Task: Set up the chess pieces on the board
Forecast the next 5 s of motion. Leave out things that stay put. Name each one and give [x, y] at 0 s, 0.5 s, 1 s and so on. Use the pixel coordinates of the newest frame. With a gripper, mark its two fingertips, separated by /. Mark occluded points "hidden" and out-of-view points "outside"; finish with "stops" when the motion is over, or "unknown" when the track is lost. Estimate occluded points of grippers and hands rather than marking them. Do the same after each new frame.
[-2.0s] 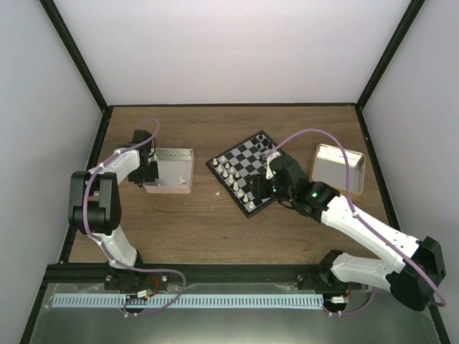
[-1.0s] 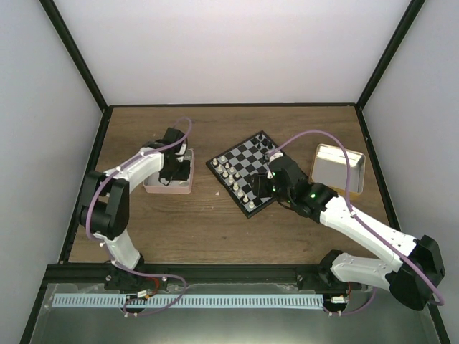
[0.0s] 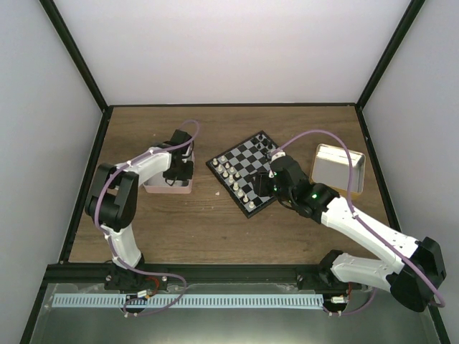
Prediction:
white chess pawn: hidden hidden hidden hidden hidden hidden [209, 170] [221, 167] [231, 167] [234, 166] [234, 166]
robot's left gripper: [181, 176]/[184, 176] [180, 175]/[187, 175] [181, 171]/[188, 171] [183, 171]/[187, 171] [182, 168]/[187, 168] [180, 170]/[183, 170] [192, 161]/[194, 160] [226, 167]/[226, 164] [234, 168]/[234, 165] stops
robot's right gripper: [251, 176]/[263, 175] [251, 176]/[263, 175] [251, 176]/[263, 176] [251, 176]/[262, 176] [250, 177]/[262, 176] [248, 177]/[260, 177] [234, 174]/[243, 173] [230, 172]/[239, 171] [234, 170]/[240, 170] stops

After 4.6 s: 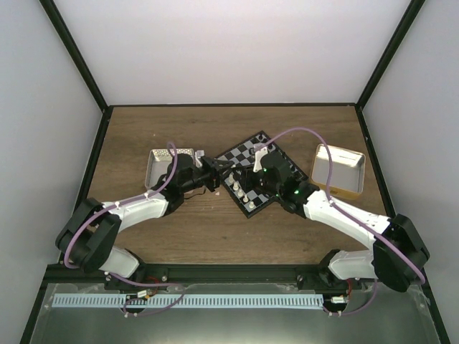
white chess pawn: [234, 166] [235, 166] [236, 166] [237, 167] hidden hidden hidden hidden [242, 183] stops
robot's left gripper: [234, 166]/[234, 163] [235, 168]/[235, 165] [235, 167]/[235, 165] [233, 171]/[235, 160] [196, 159]/[203, 148] [179, 153]/[189, 144] [171, 151]/[183, 143] [161, 150]/[175, 142] [151, 130]/[176, 134] [167, 146]/[179, 159] [169, 145]/[178, 158]
robot's right gripper: [234, 169]/[240, 168] [232, 170]/[240, 167] [234, 168]/[235, 168] [239, 167]/[240, 166] [248, 181]/[249, 181] [240, 180]/[241, 180] [241, 183]/[242, 183] [241, 183]/[245, 182] [240, 171]/[249, 170] [243, 168]/[252, 168] [243, 167]/[252, 167]

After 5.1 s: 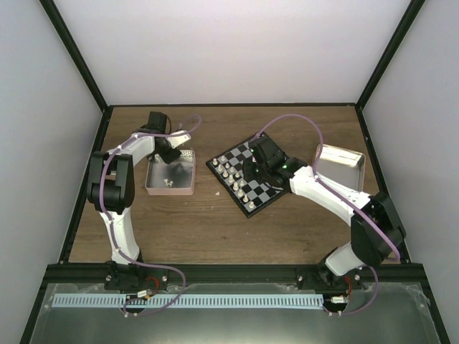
pink metal tin: [171, 172] [170, 175] [170, 177] [170, 179] stops
white chess pawn: [166, 181] [167, 184] [167, 187] [169, 186] [174, 184] [180, 182] [177, 178] [171, 178] hidden hidden hidden
white chess pawn: [170, 184] [171, 187] [171, 189] [171, 190] [173, 192] [174, 193] [179, 193] stops
robot's left gripper: [170, 148]/[177, 156] [163, 154]/[168, 160] [165, 147]/[170, 153] [168, 155]/[171, 160] [164, 162]/[165, 163] [151, 172]/[151, 173] [145, 179]/[151, 179] [154, 162]/[162, 160] [162, 186]/[171, 181] [167, 179]/[173, 176] [170, 176]/[172, 175]

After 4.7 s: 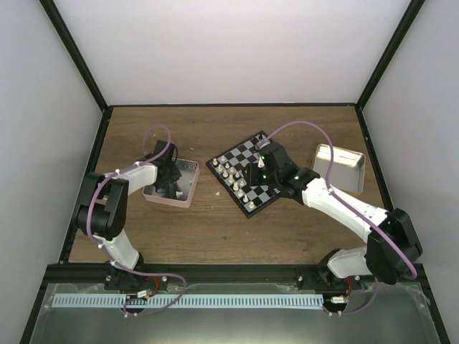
white chess pawn: hidden hidden [199, 173] [215, 171] [235, 170] [236, 170] [240, 171] hidden hidden hidden hidden
robot's left gripper: [168, 179]/[173, 176] [170, 176]/[173, 175] [190, 172]/[192, 170] [224, 169]/[225, 167] [234, 171]/[235, 169] [235, 171]/[236, 168] [235, 172]/[237, 165] [206, 160]/[216, 152] [190, 155]/[204, 150] [188, 156]/[203, 151] [185, 158]/[200, 154]
robot's right gripper: [243, 170]/[252, 170] [243, 171]/[252, 170] [231, 176]/[241, 176] [227, 174]/[235, 174] [233, 174]/[236, 174] [235, 173]/[237, 173] [237, 171]/[238, 170] [253, 185]/[254, 185] [247, 186]/[248, 186] [246, 189]/[248, 188] [245, 188]/[251, 186]

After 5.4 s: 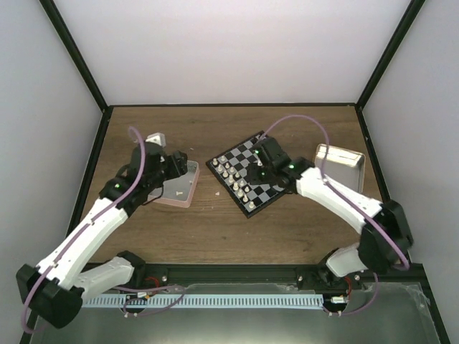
white chess pawn: [179, 193] [179, 193] [179, 193] [179, 193] hidden hidden hidden hidden [188, 180] [187, 180] [187, 175]
robot's left gripper: [169, 161]/[187, 156] [160, 173]/[173, 169] [170, 182]/[181, 180] [177, 189]/[184, 187] [172, 196]/[179, 195] [175, 193]/[181, 192] [176, 190]/[178, 190] [179, 179]/[187, 177] [185, 177]/[191, 175] stops
robot's right gripper: [248, 173]/[258, 172] [255, 170]/[268, 170] [244, 161]/[256, 161] [244, 157]/[254, 157] [243, 157]/[253, 156] [241, 159]/[252, 158] [241, 158]/[251, 157] [241, 159]/[251, 158] [241, 159]/[251, 157] [241, 159]/[251, 158] [237, 156]/[247, 154]

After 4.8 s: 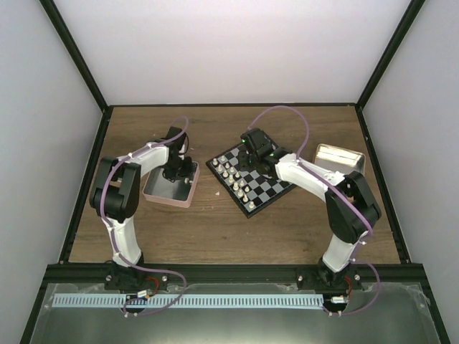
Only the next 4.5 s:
white chess pawn: [186, 180] [187, 169] [206, 144] [213, 142] [219, 140] [223, 139] [224, 139] hidden hidden hidden
robot's left gripper: [185, 177]/[187, 176] [186, 166]/[188, 165] [205, 142]/[206, 139] [220, 141]/[220, 138] [224, 141]/[224, 138] [225, 140]/[225, 136] [225, 139]/[225, 136] [215, 148]/[218, 134] [176, 148]/[189, 139] [168, 158]/[181, 151]
robot's right gripper: [241, 159]/[251, 157] [223, 150]/[234, 148] [211, 151]/[221, 149] [215, 146]/[222, 146] [223, 145]/[227, 145] [224, 141]/[230, 141] [226, 140]/[227, 140] [233, 146]/[234, 146] [255, 191]/[257, 191] [253, 194]/[254, 194]

